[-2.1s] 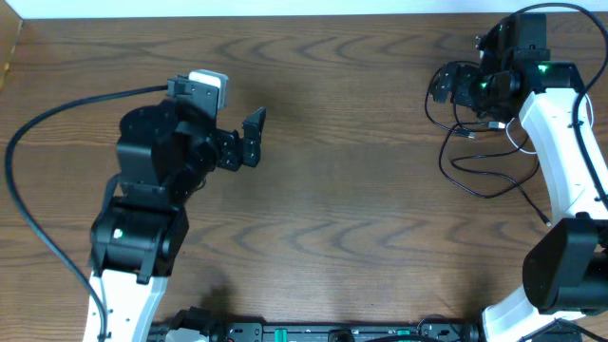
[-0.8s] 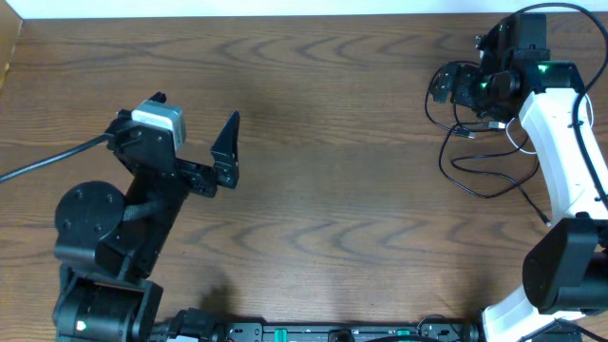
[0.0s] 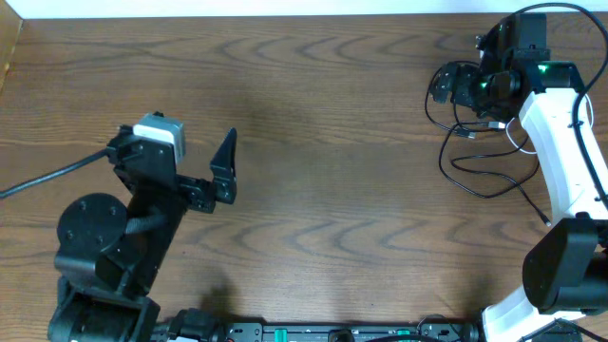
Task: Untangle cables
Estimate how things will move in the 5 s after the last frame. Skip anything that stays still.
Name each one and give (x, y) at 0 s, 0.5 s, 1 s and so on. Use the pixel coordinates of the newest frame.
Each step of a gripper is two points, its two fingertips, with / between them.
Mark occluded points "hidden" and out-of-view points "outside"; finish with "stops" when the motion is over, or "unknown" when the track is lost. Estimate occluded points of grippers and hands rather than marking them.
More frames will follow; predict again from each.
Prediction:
robot's left gripper: (168, 114)/(235, 131) (156, 151)/(223, 164) (140, 148)/(210, 155) (147, 176)/(210, 179) (171, 180)/(226, 182) (183, 192)/(232, 194) stops
robot's right gripper: (433, 88)/(475, 102) (433, 88)/(475, 102) (433, 88)/(475, 101) (432, 88)/(475, 102) (432, 88)/(475, 101) (432, 89)/(475, 102) (432, 88)/(475, 102) (432, 88)/(475, 102) (433, 82)/(478, 94) (483, 114)/(547, 109) (467, 235)/(526, 237)

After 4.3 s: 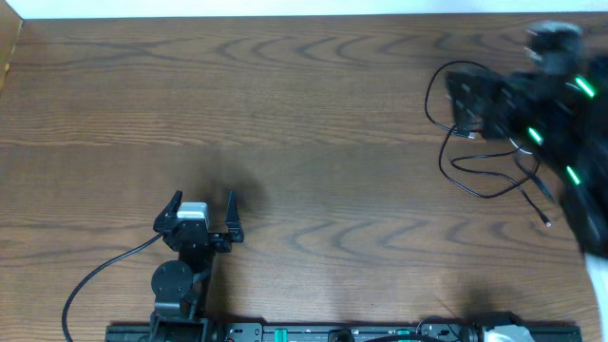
robot's right gripper: (455, 79)/(513, 80) (469, 224)/(528, 226) (461, 201)/(517, 198) (471, 181)/(528, 170) (477, 186)/(537, 172) (495, 175)/(551, 178) (485, 179)/(535, 190) (484, 184)/(532, 198) (455, 193)/(511, 188) stops

